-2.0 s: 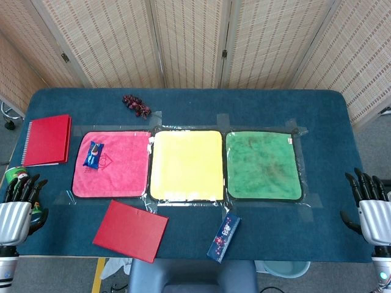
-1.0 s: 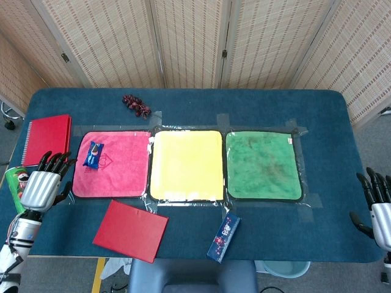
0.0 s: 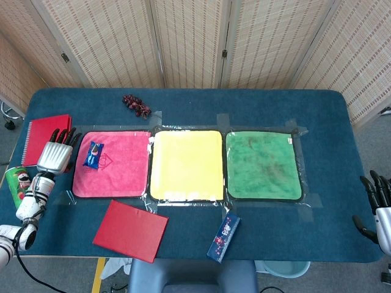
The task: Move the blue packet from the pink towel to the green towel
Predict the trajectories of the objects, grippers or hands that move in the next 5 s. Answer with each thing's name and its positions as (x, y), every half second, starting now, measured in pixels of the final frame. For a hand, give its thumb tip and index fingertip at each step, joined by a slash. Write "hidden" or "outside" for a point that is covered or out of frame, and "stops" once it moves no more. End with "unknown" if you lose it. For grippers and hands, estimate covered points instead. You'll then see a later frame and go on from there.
blue snack packet: (93, 155) (93, 155) (93, 155) (100, 156) (107, 157) (106, 157) (107, 157) (107, 163) (108, 170) stops
left robot hand: (72, 162)/(81, 134) (71, 160)/(81, 134) (79, 160)/(89, 134) (97, 162)/(108, 136) (109, 162)/(122, 138) (108, 160)/(118, 139) (111, 160)/(118, 140) (114, 157)/(119, 144) (118, 159)/(127, 147) (98, 165)/(111, 141) (90, 170)/(104, 145)

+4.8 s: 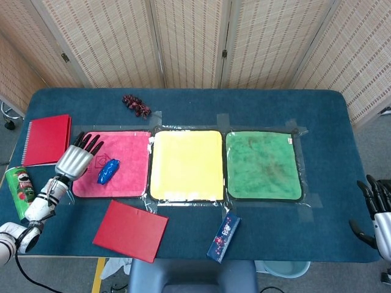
blue snack packet: (108, 172) (108, 172) (111, 171) (122, 171) (124, 171) (123, 172) (125, 172) (138, 178) (150, 184) (153, 186) (153, 186)
left robot hand: (87, 169)/(103, 142) (93, 172)/(107, 150) (104, 172)/(118, 150) (126, 173)/(138, 150) (119, 169)/(133, 145) (105, 166)/(118, 141) (110, 166)/(123, 141) (130, 171)/(144, 146) (144, 173)/(160, 147) (147, 179)/(163, 156) (147, 189)/(163, 168)
right robot hand: (351, 220)/(358, 181) (352, 222)/(360, 183) (354, 223)/(362, 184) (357, 224)/(366, 184) (357, 224)/(367, 184) (356, 224)/(366, 185) (357, 225)/(367, 186) (359, 226)/(369, 187) stops

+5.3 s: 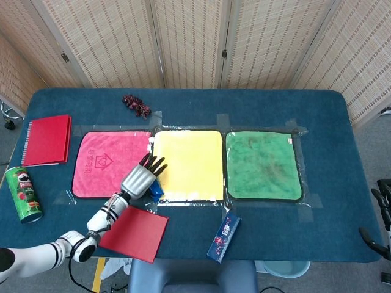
blue snack packet: (153, 186) (164, 181) (161, 185) (166, 185) (173, 185) (180, 187) stops
left robot hand: (152, 187)/(167, 165) (167, 183)/(183, 159) (153, 180)/(170, 156) (152, 181)/(167, 158) (164, 179)/(179, 157) (167, 174)/(183, 146) (131, 161)/(138, 131) (94, 168)/(96, 135) (75, 178)/(76, 146) (65, 185)/(66, 152) (58, 190)/(58, 157)
right robot hand: (360, 228)/(372, 189) (364, 230)/(377, 190) (362, 228)/(374, 189) (362, 229)/(375, 190) (367, 231)/(381, 192) (368, 231)/(382, 192) (343, 224)/(343, 186) (298, 217)/(281, 187) (248, 208)/(229, 191) (205, 202)/(193, 194) (188, 199)/(176, 194)

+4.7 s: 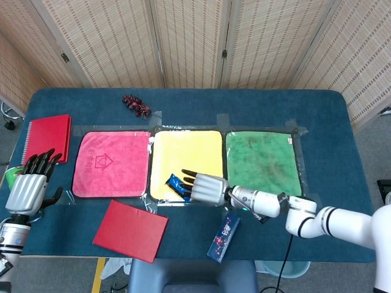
blue snack packet: (180, 187) (180, 187) hidden hidden (219, 175) hidden (213, 187) (228, 179) (234, 177) (230, 182) (236, 179)
left robot hand: (61, 188)/(61, 155) (56, 192)/(56, 159) (57, 193)/(55, 160) (57, 193)/(56, 161) (59, 193)/(58, 161) (59, 195)/(57, 162) (58, 197)/(55, 164) (60, 196)/(57, 163) stops
right robot hand: (195, 200)/(183, 193) (183, 198)/(172, 195) (184, 197)/(173, 194) (189, 194)/(179, 191) (219, 186)/(209, 181) (212, 193)/(200, 185) (209, 194)/(199, 187) (229, 187)/(219, 180) (242, 183)/(232, 175) (236, 188)/(226, 179) (235, 189)/(225, 183)

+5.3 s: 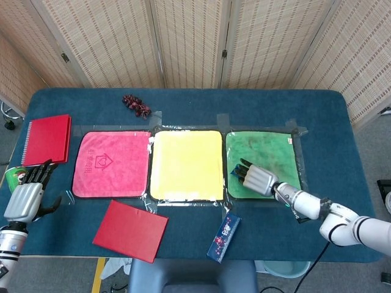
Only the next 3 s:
blue snack packet: (246, 175) (251, 172) (251, 172) (257, 171) (267, 169) stops
right robot hand: (247, 185)/(238, 179) (273, 179)/(265, 170) (252, 183)/(240, 175) (255, 182)/(245, 175) (273, 178)/(262, 168) (289, 178)/(275, 157) (334, 187)/(322, 157)

